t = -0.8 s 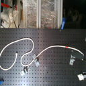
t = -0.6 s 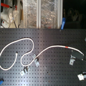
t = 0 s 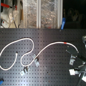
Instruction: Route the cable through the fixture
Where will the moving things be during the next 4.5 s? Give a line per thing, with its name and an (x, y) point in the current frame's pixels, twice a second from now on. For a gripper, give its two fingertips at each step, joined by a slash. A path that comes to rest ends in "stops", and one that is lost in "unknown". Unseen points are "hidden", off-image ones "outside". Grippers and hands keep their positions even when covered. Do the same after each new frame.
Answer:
white cable with red band: (31, 51) (31, 51) (31, 50) (31, 50) (31, 50) (31, 50) (31, 49) (31, 49) (31, 49) (30, 49)
robot's right gripper: outside outside outside (83, 34)/(83, 32) (77, 34)/(78, 33) (76, 34)/(77, 33) (76, 33)/(76, 32) (74, 33)/(75, 32) (71, 33)/(72, 32) (69, 33)/(69, 32)

